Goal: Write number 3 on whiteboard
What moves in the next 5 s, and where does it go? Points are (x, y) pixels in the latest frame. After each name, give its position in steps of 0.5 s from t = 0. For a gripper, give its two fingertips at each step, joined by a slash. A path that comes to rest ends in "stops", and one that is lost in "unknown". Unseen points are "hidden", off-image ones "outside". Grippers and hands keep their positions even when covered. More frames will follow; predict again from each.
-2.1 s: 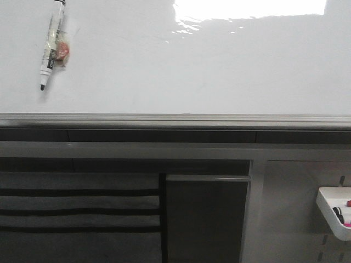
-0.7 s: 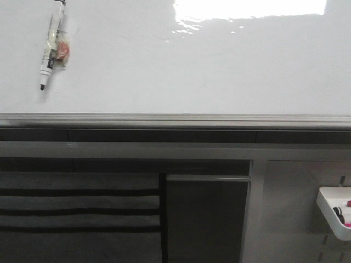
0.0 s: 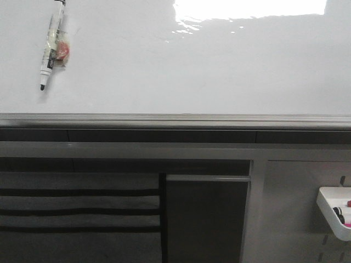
white marker with taped red magnet: (54, 44) (54, 44) (54, 44) (54, 44) (54, 44) (54, 44) (54, 44) (54, 44) (47, 33) (40, 22) (53, 20)
left gripper: outside outside outside outside outside outside (38, 55)/(21, 14) (68, 72)/(65, 45) (51, 65)/(47, 39) (33, 57)/(28, 32) (26, 65)/(27, 40)

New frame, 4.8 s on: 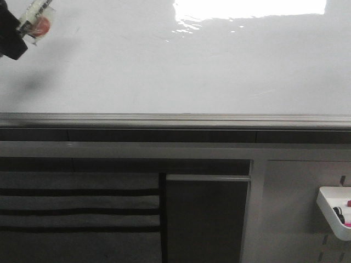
white marker with taped red magnet: (35, 15) (82, 28) (86, 41) (86, 40) (86, 39) (85, 39) (110, 23) (226, 5) (280, 1) (242, 7) (216, 21)
left gripper: (22, 53)/(16, 27) (33, 84)/(43, 61) (36, 97)/(52, 74) (36, 97)/(52, 75) (36, 98)/(52, 75) (35, 99)/(52, 76) outside outside outside outside outside
right gripper: outside outside (83, 48)/(101, 38) (94, 47)/(111, 37) (105, 45)/(121, 36) (106, 44)/(121, 36) (133, 23)/(147, 20) outside outside (230, 3)/(245, 8) (223, 16)/(238, 20)

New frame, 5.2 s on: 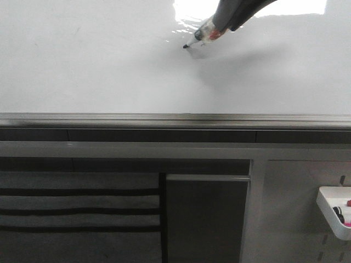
white marker with taped red magnet: (213, 28) (211, 45) (204, 48) (203, 41) (215, 1) (188, 2) (188, 2) (188, 2) (117, 12) (45, 30) (42, 41)
left gripper: outside outside outside outside outside (77, 31)/(81, 2) (166, 40)/(165, 12) (167, 37)/(165, 14) (104, 47)/(100, 22) (41, 62)/(39, 38) (43, 74)/(48, 51)
right gripper: (219, 25)/(233, 27) (215, 41)/(230, 43) (208, 45)/(224, 46) (203, 48)/(219, 49) outside outside outside outside outside outside outside

